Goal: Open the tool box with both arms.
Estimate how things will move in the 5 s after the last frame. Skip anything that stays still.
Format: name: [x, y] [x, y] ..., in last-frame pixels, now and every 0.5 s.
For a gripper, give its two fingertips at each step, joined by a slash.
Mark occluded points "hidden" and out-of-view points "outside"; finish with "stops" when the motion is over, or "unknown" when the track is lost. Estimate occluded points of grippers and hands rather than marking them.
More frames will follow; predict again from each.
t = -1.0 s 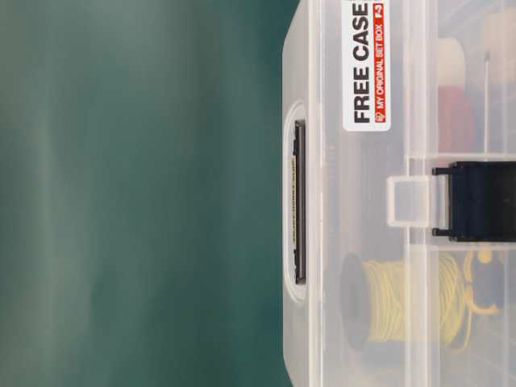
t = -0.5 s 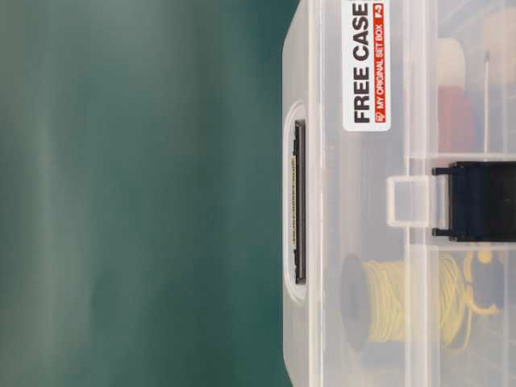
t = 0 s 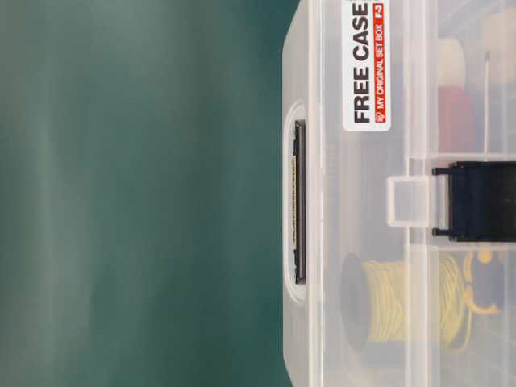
translucent plastic toolbox lid: [348, 196] [348, 196] [348, 196] [348, 196] [326, 195] [296, 194] [284, 196] [264, 196] [258, 196] [252, 197] [252, 199]
left gripper: outside outside outside outside outside outside outside outside outside [182, 15]/[198, 11] [186, 24]/[201, 21]

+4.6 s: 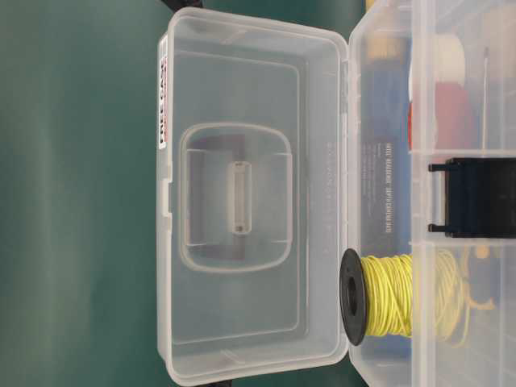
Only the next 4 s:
translucent plastic toolbox lid: [251, 197] [252, 199] [260, 201] [277, 201] [284, 201] stops
left gripper: [182, 15]/[198, 11] [187, 26]/[202, 24] [190, 33]/[205, 31] outside outside outside outside outside outside

